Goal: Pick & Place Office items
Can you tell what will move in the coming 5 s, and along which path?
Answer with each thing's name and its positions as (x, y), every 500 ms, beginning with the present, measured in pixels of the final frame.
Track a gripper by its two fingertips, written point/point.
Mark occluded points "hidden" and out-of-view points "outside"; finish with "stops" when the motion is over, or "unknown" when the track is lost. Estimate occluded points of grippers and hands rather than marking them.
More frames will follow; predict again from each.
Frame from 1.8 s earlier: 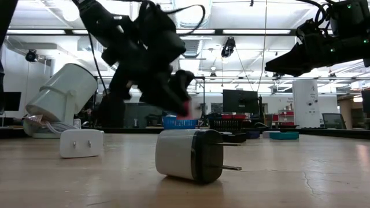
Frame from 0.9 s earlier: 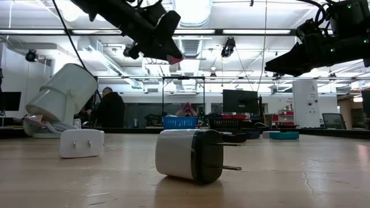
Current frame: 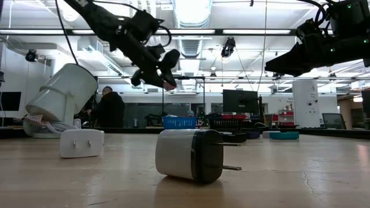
pink and white charger: (169, 86) (177, 103) (177, 109) (177, 109) hidden hidden hidden hidden hidden hidden hidden
robot's left gripper: (169, 88)/(176, 85) (177, 105)/(184, 104) (176, 112)/(183, 110) (176, 112)/(183, 110) (175, 113)/(184, 110) (175, 113)/(184, 110) (182, 92)/(189, 87) (178, 66)/(185, 62) (143, 72)/(154, 66) (119, 86)/(132, 80) (88, 117)/(104, 111)

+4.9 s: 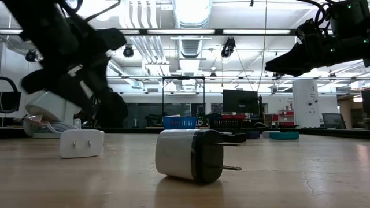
small white charger: (88, 138) (88, 138) (88, 138) hidden hidden hidden hidden (97, 116) (124, 100) (151, 84) (173, 76)
robot's left gripper: (95, 110)/(110, 104) (78, 127)/(95, 122) (81, 130)/(99, 125) (79, 139)/(98, 134) (78, 139)/(97, 134) (80, 139)/(96, 134) (83, 135)/(99, 131) (96, 117)/(110, 110) (135, 69)/(147, 64) (159, 63)/(169, 61) (172, 76)/(179, 73)

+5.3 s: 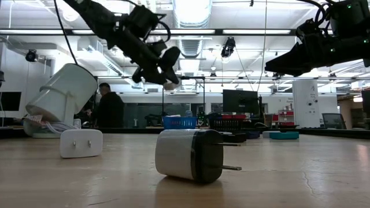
small white charger: (171, 85) (176, 102) hidden hidden hidden hidden hidden hidden hidden hidden hidden
robot's left gripper: (170, 86)/(178, 83) (174, 104)/(181, 101) (176, 106)/(185, 102) (176, 106)/(184, 102) (178, 105)/(186, 100) (178, 83)/(186, 77) (163, 70)/(172, 64) (129, 57)/(140, 51) (89, 61)/(101, 54) (39, 75)/(56, 68) outside

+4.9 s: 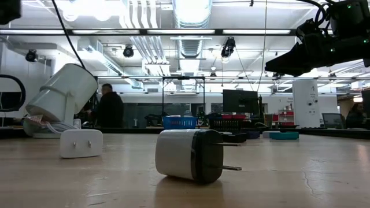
red and white charger: hidden hidden hidden hidden hidden hidden hidden hidden (69, 35) (98, 35) (147, 34)
robot's left gripper: outside outside outside outside outside outside outside outside (34, 60)/(45, 54) (122, 24)/(131, 20) (149, 33)/(158, 32)

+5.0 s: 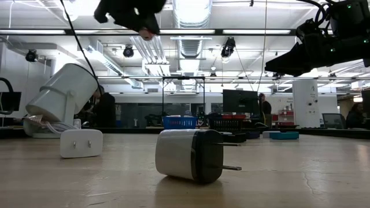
red and white charger: (147, 34) (171, 51) (176, 75) (176, 95) (178, 106) (179, 109) (180, 112) hidden hidden hidden hidden
robot's left gripper: (149, 33)/(158, 32) (173, 52)/(180, 51) (177, 76)/(183, 74) (180, 95)/(185, 93) (180, 110)/(185, 109) (179, 110)/(185, 109) (178, 111)/(186, 109) (178, 101)/(186, 99) (183, 96)/(191, 93) (185, 81)/(193, 76) (175, 46)/(182, 41)

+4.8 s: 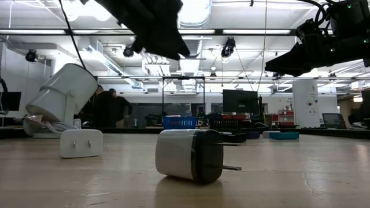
wide white charger: (82, 143) (82, 143) (82, 143) (82, 143) (82, 143) (82, 143) (91, 143) (93, 142) (95, 141) (112, 116) (147, 67)
robot's left gripper: (179, 57)/(188, 54) (164, 44)/(157, 37) (136, 60)/(102, 62) (117, 84)/(77, 83) (99, 86)/(53, 87) (106, 123)/(61, 126) (110, 143)/(68, 146) (109, 141)/(74, 144) (110, 140)/(75, 143) (125, 124)/(92, 125) (167, 61)/(157, 56)

